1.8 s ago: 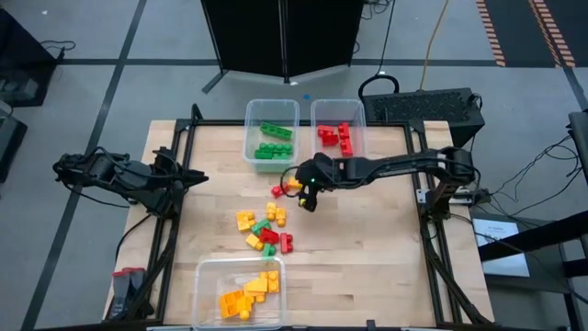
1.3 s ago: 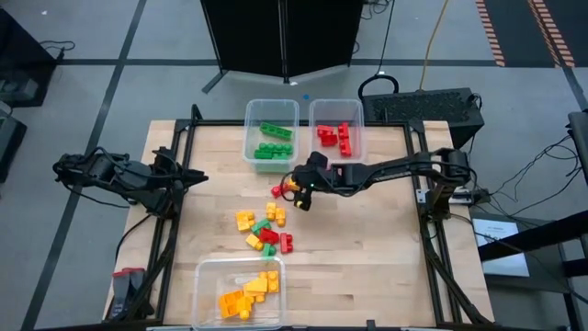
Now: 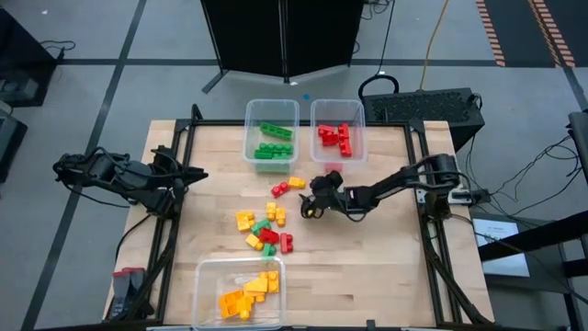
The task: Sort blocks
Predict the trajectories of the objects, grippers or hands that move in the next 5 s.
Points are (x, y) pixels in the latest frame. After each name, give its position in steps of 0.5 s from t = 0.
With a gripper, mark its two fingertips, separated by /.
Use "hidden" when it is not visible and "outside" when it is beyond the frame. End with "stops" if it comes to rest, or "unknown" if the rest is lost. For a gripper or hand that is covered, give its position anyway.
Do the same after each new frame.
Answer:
small yellow block: (297, 183) (296, 183) (293, 184) (293, 182) (292, 184) (291, 184) (291, 183) (291, 184) (292, 184) (299, 190) (321, 221)
robot's left gripper: (205, 172)/(205, 172) (206, 172)/(206, 172) (209, 175)/(209, 175) (209, 175)/(209, 175) (209, 175)/(209, 175) (208, 174)/(208, 174) (210, 174)/(210, 174) (245, 194)/(245, 194) (272, 183)/(272, 183) (283, 181)/(283, 181) (318, 219)/(318, 219)
robot's right gripper: (300, 194)/(312, 181) (296, 191)/(308, 179) (293, 193)/(298, 187) (293, 206)/(293, 206) (290, 201)/(293, 196) (289, 187)/(295, 179) (291, 187)/(291, 187) (302, 173)/(302, 173) (342, 165)/(342, 165) (340, 180)/(340, 180) (342, 189)/(342, 189)

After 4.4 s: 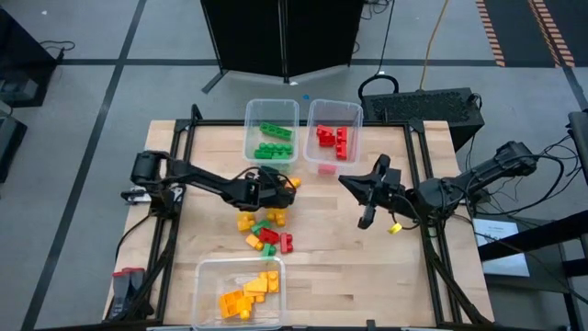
small yellow block: (293, 183) (321, 220) (322, 228) (322, 234) (322, 234) hidden hidden (252, 264) (263, 291) (269, 308) (269, 308)
robot's left gripper: (281, 179)/(281, 179) (312, 211)/(312, 211) (318, 223)/(318, 223) (244, 184)/(244, 184) (219, 180)/(219, 180) (215, 179)/(215, 179) (203, 169)/(203, 169) (195, 161)/(195, 161) (195, 164)/(195, 164) stops
robot's right gripper: (340, 178)/(340, 178) (342, 189)/(342, 189) (342, 218)/(342, 217) (322, 250)/(326, 239) (314, 249)/(323, 231) (318, 240)/(322, 235) (286, 235)/(290, 228) (247, 273)/(247, 265) (251, 299)/(252, 279) (292, 232)/(298, 213) (297, 216)/(306, 202)

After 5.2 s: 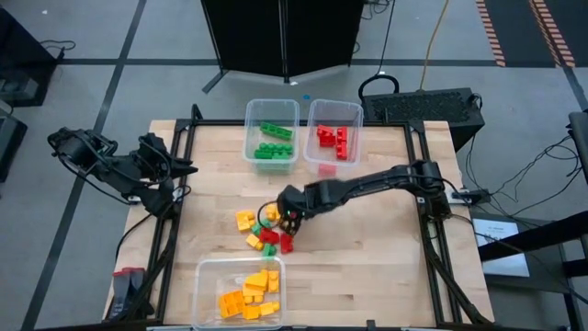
red block: (294, 216) hidden hidden (329, 131) (328, 137) (326, 145) (324, 151) stops
large yellow block: (245, 220) (245, 220) (245, 220) (245, 220) (245, 220) (245, 220) (245, 220) (245, 220) (245, 220) (250, 221) (276, 228)
small yellow block: (280, 217) hidden hidden (280, 217) (280, 217) (280, 217) (280, 217) (280, 217) (280, 217) (282, 216) (292, 214)
green block: (261, 226) (261, 226) (261, 226) (261, 226) (261, 226) (261, 226) (261, 226) (261, 226) (261, 226) (265, 228) (286, 239)
red block: (269, 236) (269, 236) (269, 236) (269, 236) (269, 236) (269, 236) (269, 236) (269, 236) (269, 236) (273, 239) (291, 254)
red block: (287, 243) (287, 243) (287, 243) (287, 243) (287, 243) (287, 243) (287, 243) (287, 243) (287, 243) (291, 245) (310, 258)
robot's left gripper: (194, 166)/(194, 166) (194, 165)/(194, 165) (194, 165)/(194, 165) (194, 165)/(194, 165) (194, 162)/(194, 162) (194, 163)/(194, 163) (194, 163)/(194, 163) (209, 193)/(209, 193) (225, 212)/(225, 212) (232, 217)/(232, 217) (272, 218)/(272, 218)
robot's right gripper: (288, 220)/(298, 208) (287, 224)/(298, 213) (296, 217)/(301, 213) (322, 153)/(328, 150) (333, 130)/(341, 126) (309, 151)/(318, 139) (290, 203)/(293, 187) (287, 212)/(288, 200) (320, 182)/(321, 176) (326, 202)/(326, 198) (329, 210)/(329, 206)

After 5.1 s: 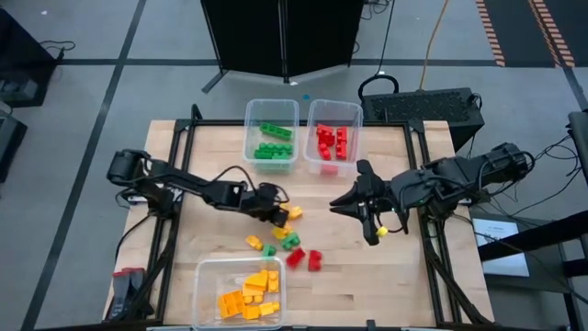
red block: (295, 257) (301, 267) stops
red block: (314, 260) (317, 262) hidden hidden hidden hidden hidden hidden hidden hidden (334, 114)
robot's left gripper: (284, 218)/(284, 218) (293, 218)/(293, 218) (252, 190)/(252, 190) (241, 189)/(241, 189) stops
robot's right gripper: (330, 210)/(330, 206) (336, 228)/(336, 224) (318, 271)/(317, 252) (316, 279)/(317, 254) (316, 256)/(323, 233) (319, 251)/(328, 229) (330, 242)/(322, 219) (331, 245)/(320, 226) (326, 240)/(323, 233) (317, 209)/(317, 207) (330, 123)/(330, 123)

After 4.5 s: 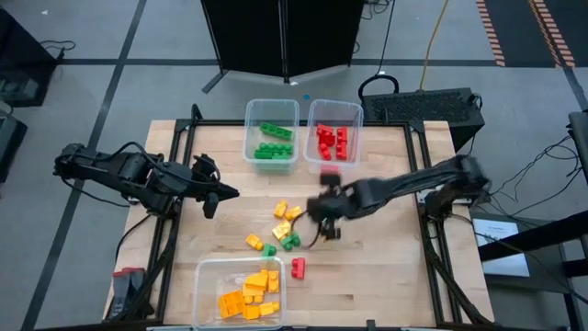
small yellow block: (294, 213) (294, 213) (294, 213) (294, 213) (294, 213) (294, 213) hidden hidden hidden (258, 240) (248, 277)
red block: hidden (334, 114) (328, 129) (325, 139) stops
robot's right gripper: (317, 209)/(317, 207) (330, 123)/(330, 123) (327, 130)/(330, 124) (312, 176)/(313, 161) (306, 220)/(305, 202) (298, 224)/(296, 208) (295, 220)/(293, 204) (295, 220)/(294, 210) (292, 211)/(292, 205) (251, 247)/(249, 238) (247, 282)/(244, 268)

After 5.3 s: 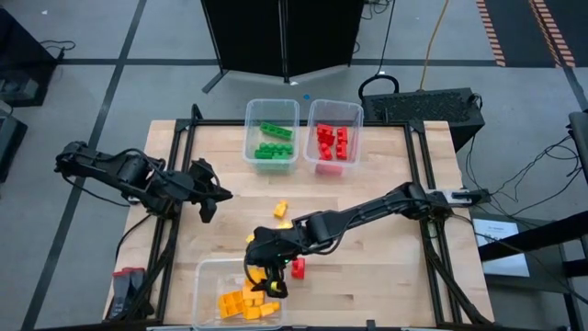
small yellow block: (280, 209) hidden hidden hidden hidden hidden (248, 265) (249, 281) (261, 296) (266, 300) (266, 300)
small yellow block: (254, 276) (240, 278) (228, 280) stops
robot's right gripper: (251, 290)/(247, 265) (290, 226)/(285, 205) (288, 217)/(277, 201) (286, 214)/(273, 201) (285, 213)/(280, 209) (280, 208)/(277, 202) (253, 238)/(250, 230) (254, 290)/(250, 281) (256, 295)/(250, 271) (307, 258)/(302, 237) (296, 247)/(293, 227)

